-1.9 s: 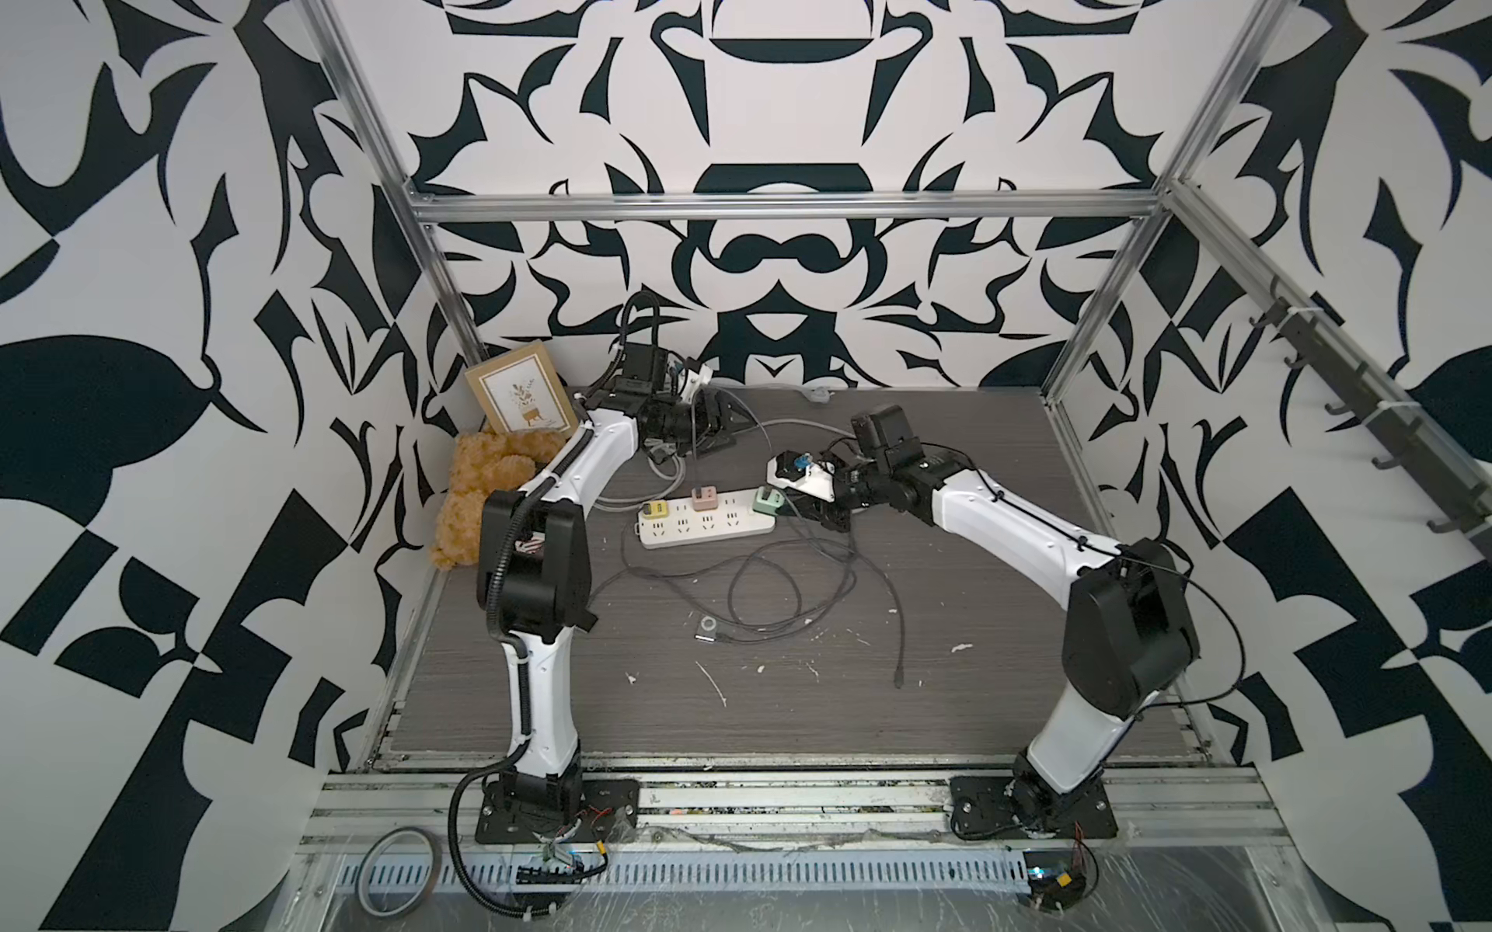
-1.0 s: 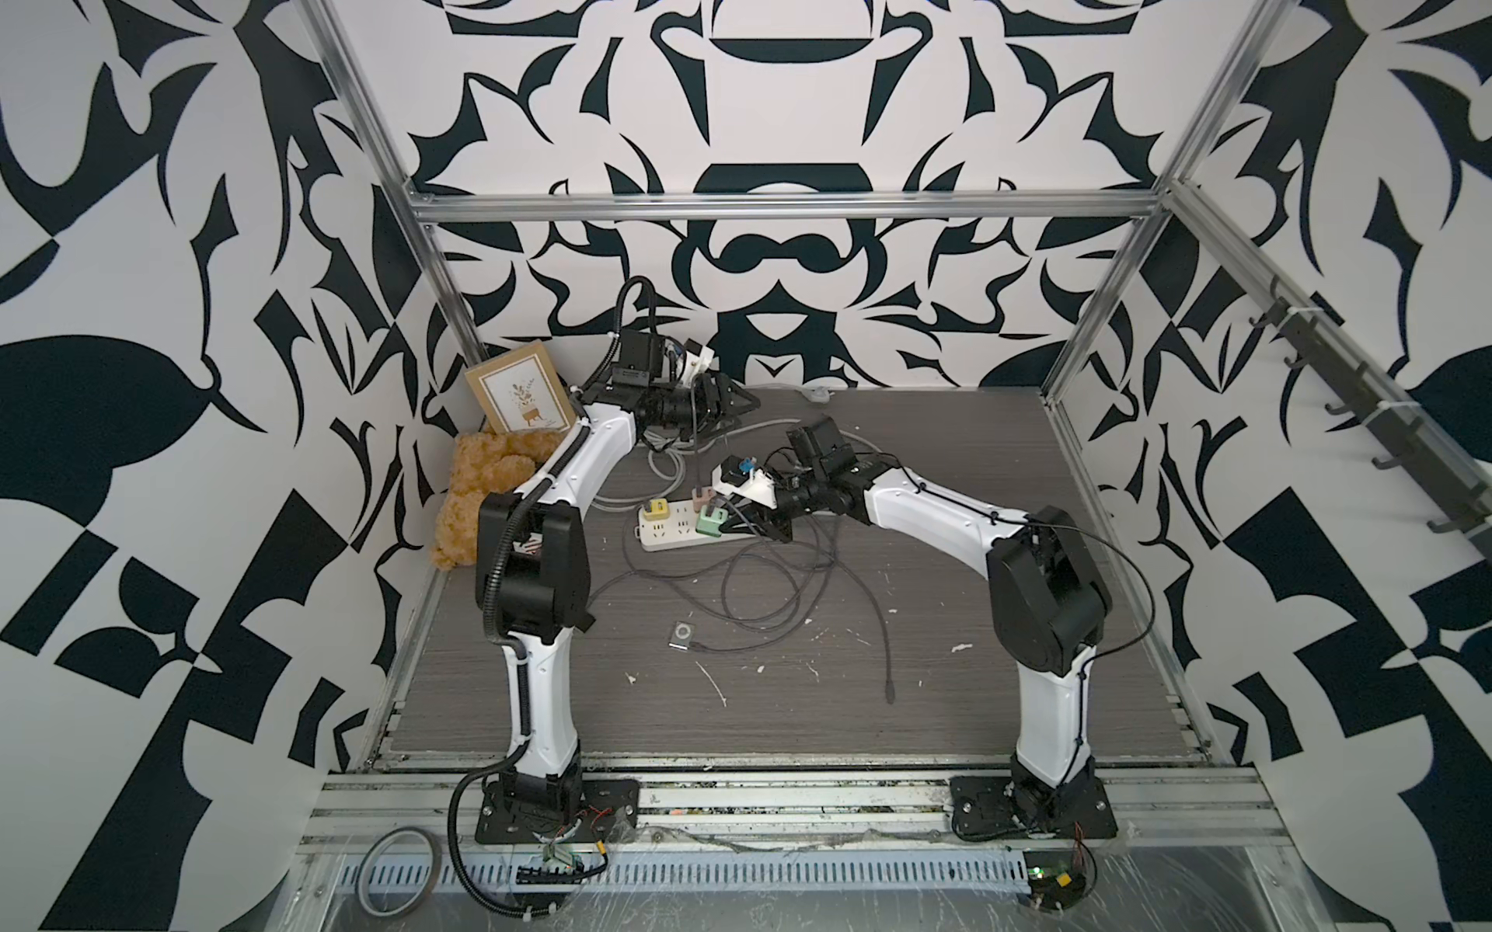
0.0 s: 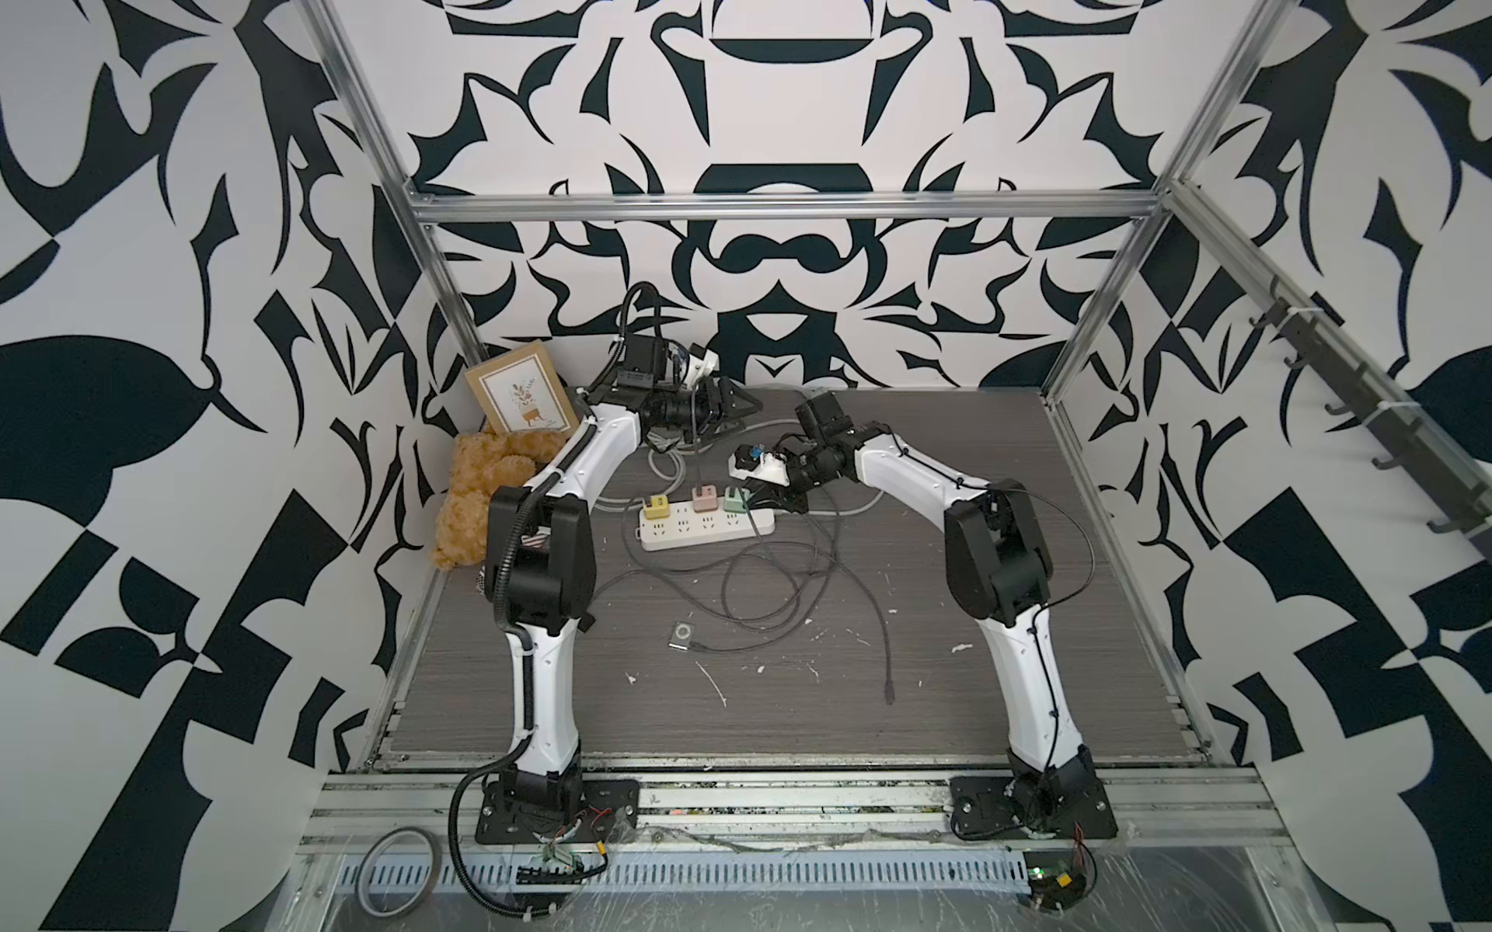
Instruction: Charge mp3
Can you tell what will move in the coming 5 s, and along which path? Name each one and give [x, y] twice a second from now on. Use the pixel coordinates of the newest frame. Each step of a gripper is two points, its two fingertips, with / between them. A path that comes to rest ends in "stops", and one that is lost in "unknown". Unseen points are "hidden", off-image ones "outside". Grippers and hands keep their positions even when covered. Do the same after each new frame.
green charger plug: [737, 499] [733, 501] [730, 505] [734, 511] [741, 527] [743, 530] [742, 532] [739, 533] stops
dark grey charging cable: [786, 585] [786, 585] [786, 585] [786, 585] [788, 594] [788, 596] [788, 599] [788, 603] [786, 617] stops
robot's left gripper: [745, 423]/[761, 406] [747, 422]/[762, 405] [748, 425]/[762, 408] [749, 424]/[762, 408] [750, 425]/[764, 409] [743, 447]/[761, 427] [724, 461]/[749, 435] [714, 478]/[741, 449] [707, 469]/[736, 435] stops
robot's right gripper: [742, 502]/[741, 491] [744, 507]/[742, 496] [737, 505]/[735, 494] [742, 513]/[739, 502] [751, 529]/[748, 519] [752, 534]/[750, 523] [754, 539]/[753, 528] [749, 541]/[750, 530] [742, 545]/[744, 534] [742, 566]/[748, 547] [753, 564]/[765, 538]

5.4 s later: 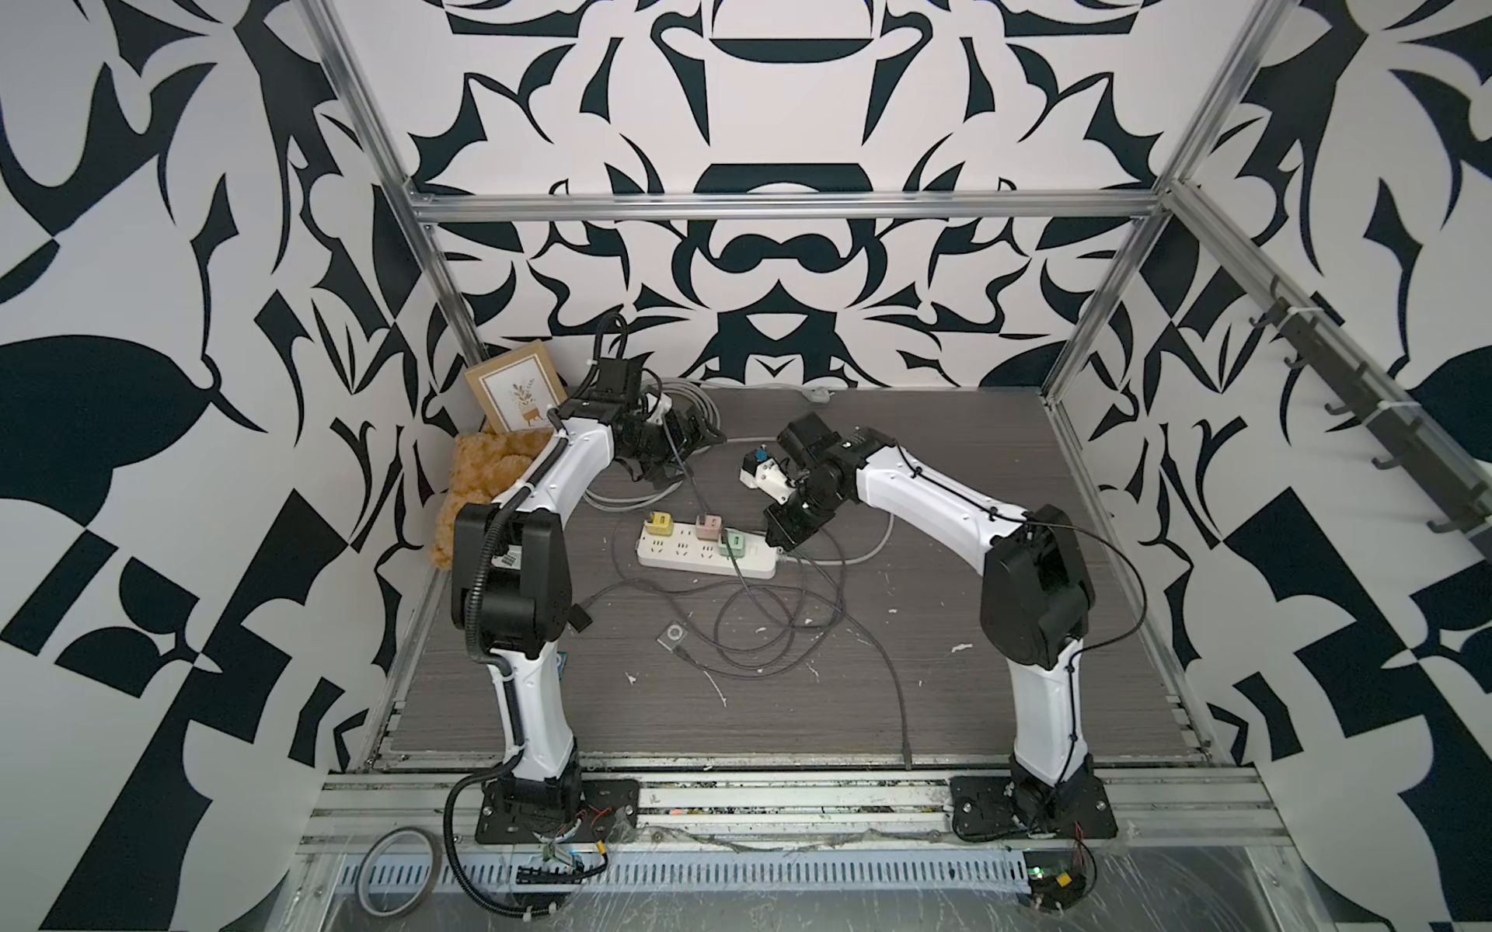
robot's left gripper: [693, 471]/[724, 439] [687, 475]/[720, 445] [684, 474]/[718, 445] [684, 474]/[718, 445] [683, 480]/[717, 451] [673, 492]/[710, 465] [664, 499]/[704, 472] [662, 501]/[702, 474] [660, 501]/[700, 473] [659, 504]/[699, 476] [649, 511]/[691, 485]
robot's right gripper: [765, 540]/[765, 540] [734, 539]/[734, 539] [729, 542]/[729, 542] [726, 539]/[726, 539] [728, 544]/[728, 544] [747, 557]/[747, 557] [748, 535]/[748, 535] [737, 526]/[737, 526] [734, 528]/[734, 528] [729, 536]/[729, 536] [732, 509]/[734, 509]

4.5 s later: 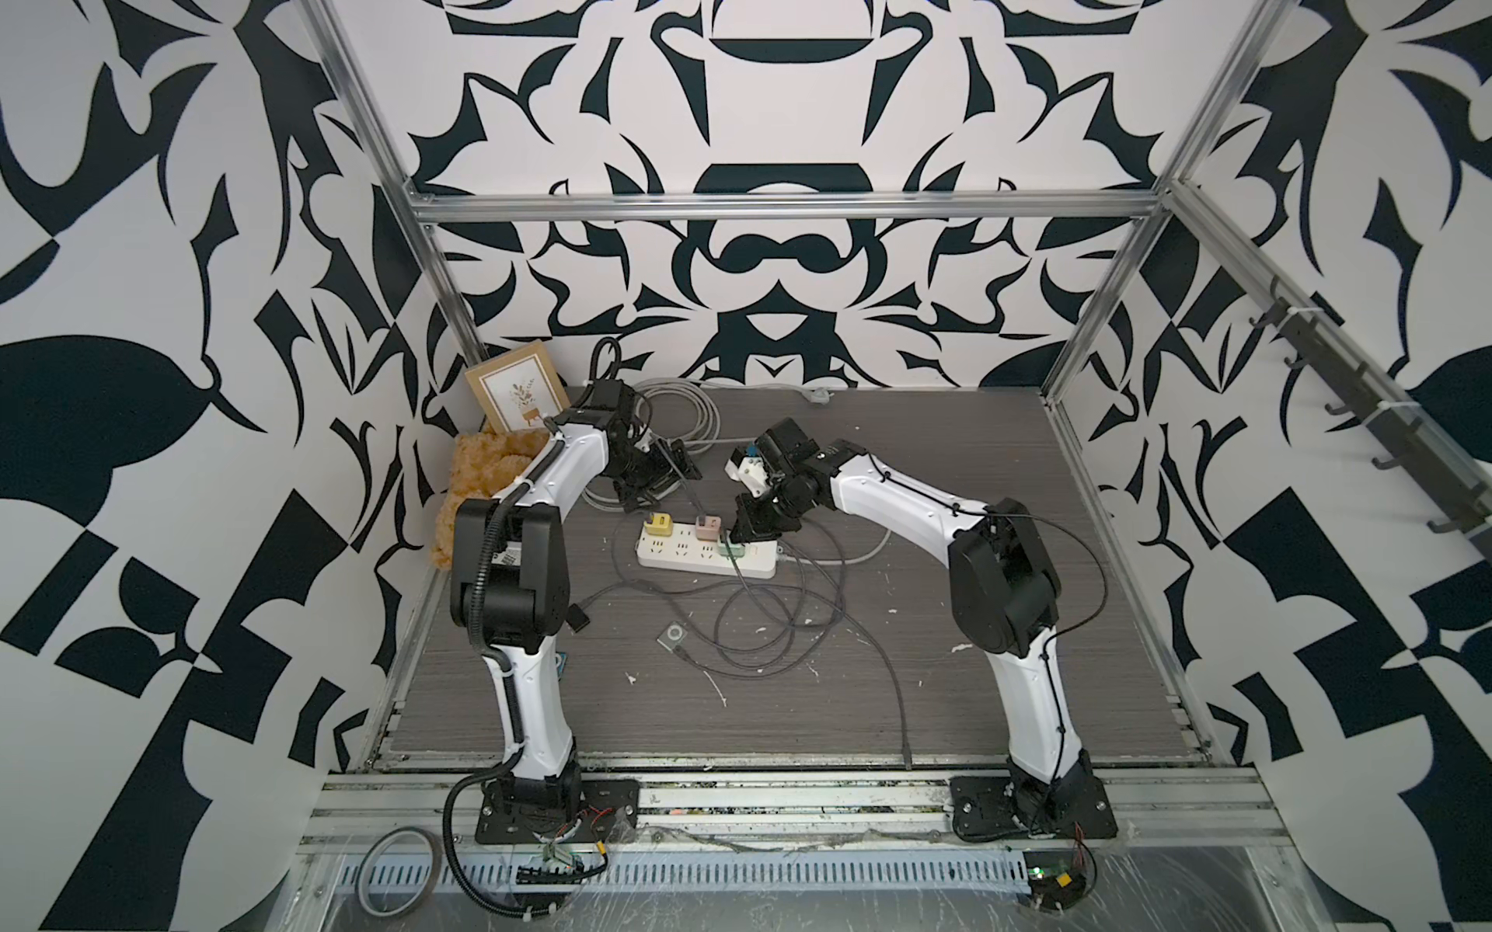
silver mp3 player: [671, 636] [671, 636] [671, 636] [671, 636] [671, 636] [671, 636] [675, 640] [694, 658] [709, 673] stops
robot's left gripper: [659, 503]/[699, 476] [649, 511]/[691, 485] [604, 501]/[654, 488] [563, 531]/[611, 526] [660, 488]/[700, 481] [654, 506]/[691, 496] [682, 493]/[718, 483] [751, 503]/[769, 478] [749, 504]/[776, 481] stops
robot's right gripper: [729, 536]/[729, 536] [732, 509]/[734, 509] [806, 446]/[835, 445] [869, 535]/[905, 537] [886, 674]/[908, 677] [889, 678]/[898, 678] [870, 593]/[870, 593] [859, 468]/[859, 468] [912, 605]/[943, 610] [918, 619]/[944, 617] [928, 620]/[928, 620]

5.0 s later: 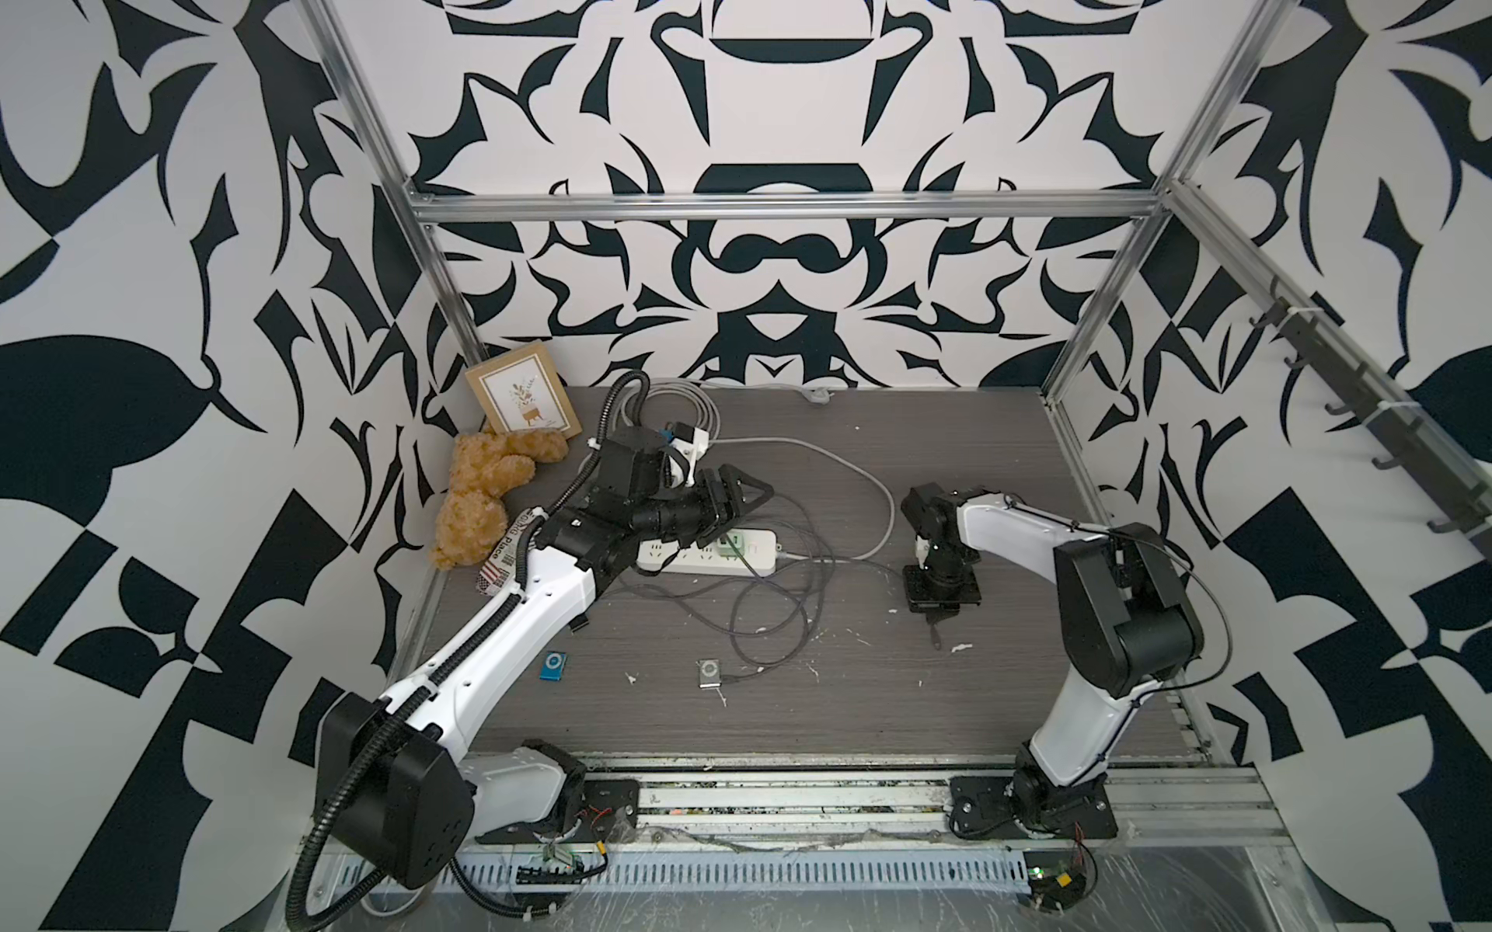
dark grey charging cable: [795, 596] [790, 596] [786, 592] [791, 596] [793, 596] [793, 596] [786, 582] stops
robot's left gripper: [746, 513]/[772, 492] [749, 521]/[770, 493] [724, 542]/[740, 505] [733, 531]/[756, 498] [683, 521]/[724, 507] [659, 565]/[700, 551] [715, 569]/[745, 554] [801, 604]/[850, 593] [815, 578]/[837, 575] [809, 557]/[813, 558] [815, 532]/[819, 535]
robot's right gripper: [928, 620]/[928, 620] [874, 537]/[874, 537] [804, 494]/[804, 494] [881, 502]/[908, 519] [900, 593]/[936, 592] [871, 564]/[884, 562] [863, 521]/[863, 521] [853, 485]/[853, 485] [846, 490]/[846, 490] [852, 511]/[864, 526] [818, 511]/[827, 533]

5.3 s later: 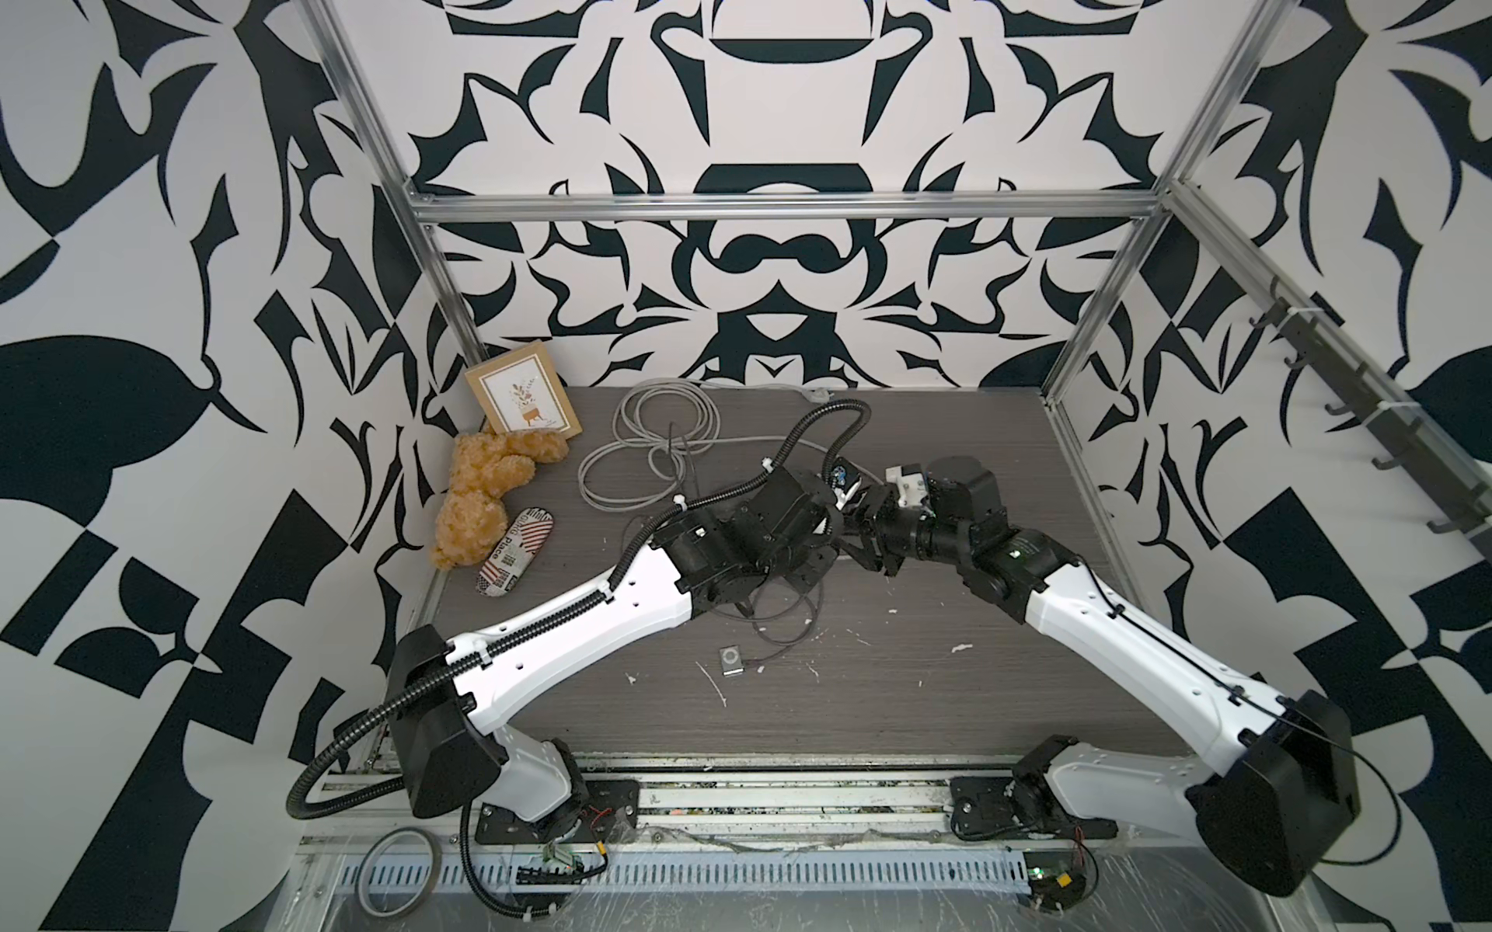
dark grey charging cable: [788, 576] [788, 576] [788, 576] [790, 568] [795, 544] [797, 534] [797, 536] [796, 540] [795, 543] [794, 546] [786, 552]
robot's left gripper: [819, 533]/[823, 536] [814, 530]/[818, 533] [820, 541]/[824, 544] [793, 519]/[827, 547] [767, 530]/[799, 503] [774, 506]/[775, 457] [776, 472]/[771, 428] [775, 448]/[770, 419] [778, 448]/[775, 430] [771, 439]/[770, 434] [767, 415]/[767, 410]
robot's right gripper: [819, 508]/[827, 531] [837, 515]/[842, 538] [821, 509]/[826, 533] [814, 510]/[814, 511] [821, 379]/[821, 379] [810, 376]/[810, 376] [806, 390]/[806, 390] [805, 398]/[805, 398] [804, 405]/[804, 405] [805, 413]/[805, 413] [791, 431]/[790, 442]

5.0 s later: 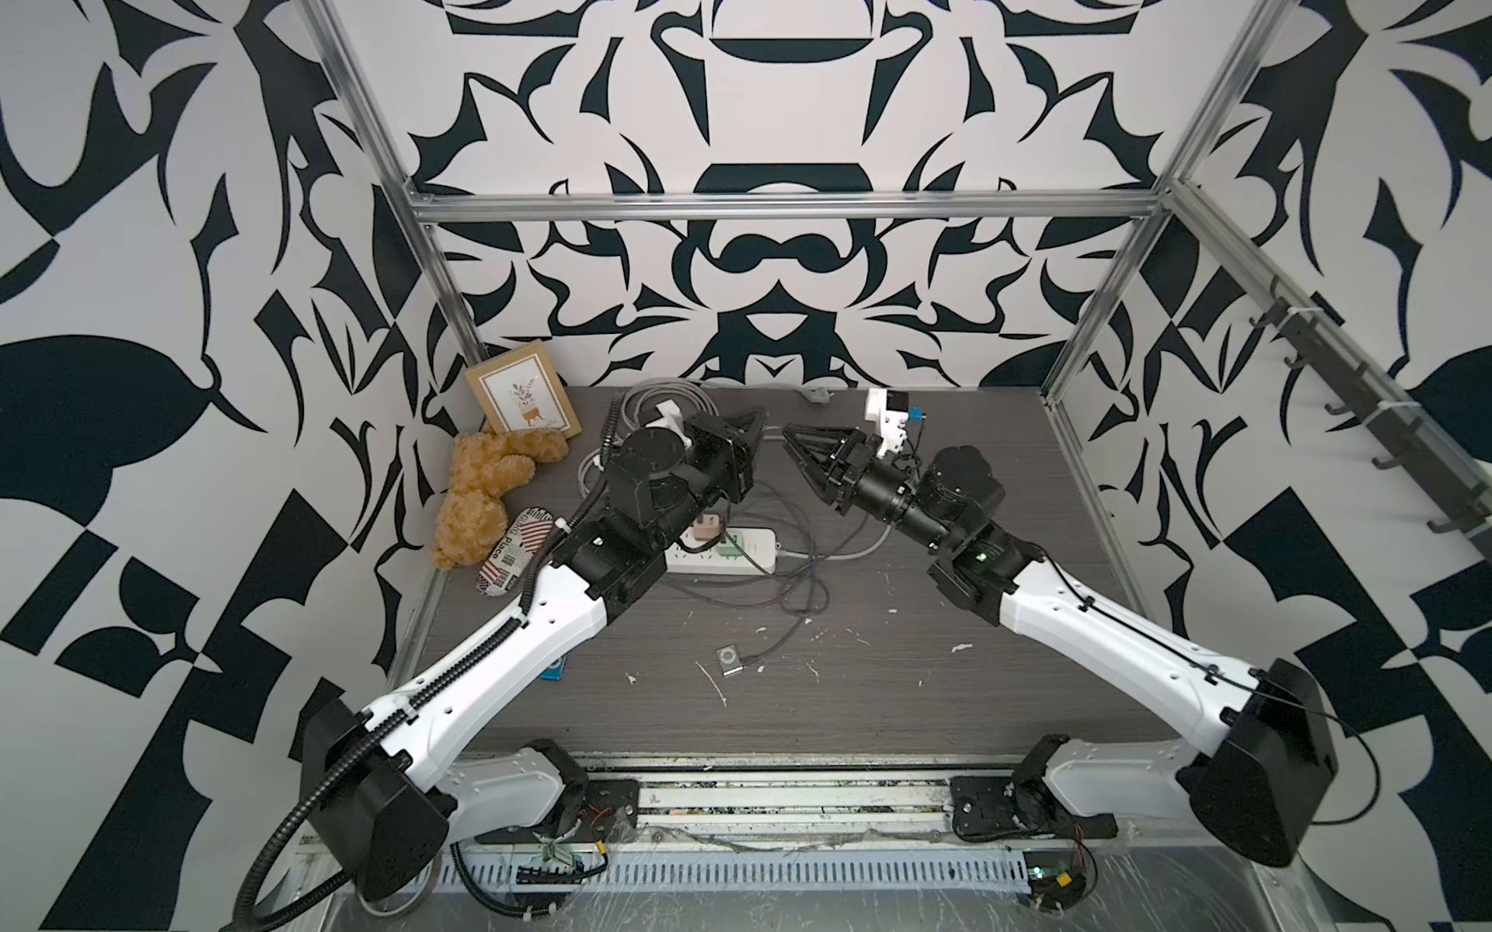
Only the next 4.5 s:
robot's left gripper: [765, 415]/[765, 410] [786, 422]/[786, 418] [784, 428]/[784, 423] [784, 442]/[785, 425] [769, 457]/[770, 439] [771, 454]/[771, 450] [776, 441]/[777, 437] [781, 436]/[781, 432] [784, 431]/[785, 428] [641, 487]/[660, 445]
robot's right gripper: [792, 428]/[790, 439] [791, 436]/[790, 449] [802, 428]/[800, 440] [802, 435]/[802, 436] [801, 442]/[801, 443] [798, 445]/[798, 445] [797, 441]/[796, 449] [796, 436]/[794, 440] [796, 432]/[796, 433] [840, 444]/[840, 444]

